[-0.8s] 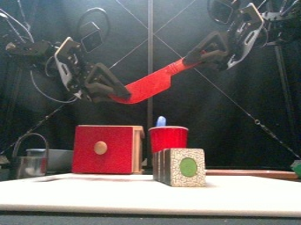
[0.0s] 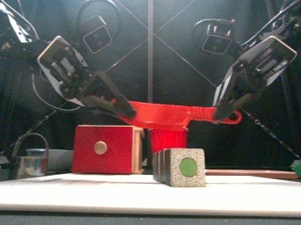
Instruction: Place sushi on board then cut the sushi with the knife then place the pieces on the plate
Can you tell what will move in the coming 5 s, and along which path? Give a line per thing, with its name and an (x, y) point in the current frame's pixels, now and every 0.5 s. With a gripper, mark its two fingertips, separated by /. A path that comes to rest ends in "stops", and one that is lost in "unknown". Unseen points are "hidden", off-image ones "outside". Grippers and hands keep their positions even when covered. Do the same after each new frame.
red plastic knife: (173, 115) (176, 129) (177, 135) (177, 136) (177, 137) (176, 136) (177, 156) (175, 160) (176, 145) (178, 126) (177, 132)
robot's left gripper: (124, 101)/(122, 97) (130, 122)/(128, 119) (132, 118)/(129, 116) (131, 127)/(128, 124) (132, 121)/(130, 118) (134, 124)/(131, 122) (131, 140)/(128, 138) (132, 152)/(129, 151) (139, 118)/(137, 116) (134, 119)/(130, 117) (135, 126)/(132, 124)
robot's right gripper: (215, 110)/(214, 111) (218, 123)/(217, 123) (219, 122)/(219, 122) (218, 127)/(217, 127) (215, 119)/(214, 120) (214, 119)/(213, 120) (214, 132)/(213, 132) (212, 149)/(211, 150) (210, 123)/(209, 123) (219, 108)/(218, 109) (217, 113)/(216, 114)

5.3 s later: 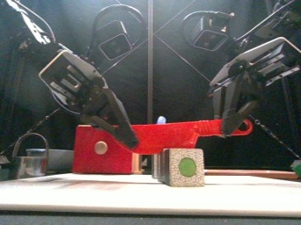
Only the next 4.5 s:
red plastic knife: (177, 135) (182, 163) (181, 163) (185, 132) (189, 124) (189, 127) (188, 127) (190, 144) (193, 147) (193, 119)
robot's left gripper: (135, 126)/(132, 124) (133, 149)/(130, 148) (136, 149)/(133, 149) (141, 107)/(138, 104) (140, 115)/(137, 113) (142, 115)/(138, 112) (143, 109)/(139, 106) (141, 124)/(138, 122) (143, 135)/(140, 133) (162, 80)/(157, 69)
robot's right gripper: (219, 118)/(218, 118) (228, 148)/(227, 148) (221, 146)/(220, 146) (223, 101)/(221, 102) (229, 101)/(227, 102) (229, 108)/(228, 109) (228, 106)/(226, 107) (229, 119)/(227, 119) (233, 138)/(232, 138) (209, 92)/(208, 92)

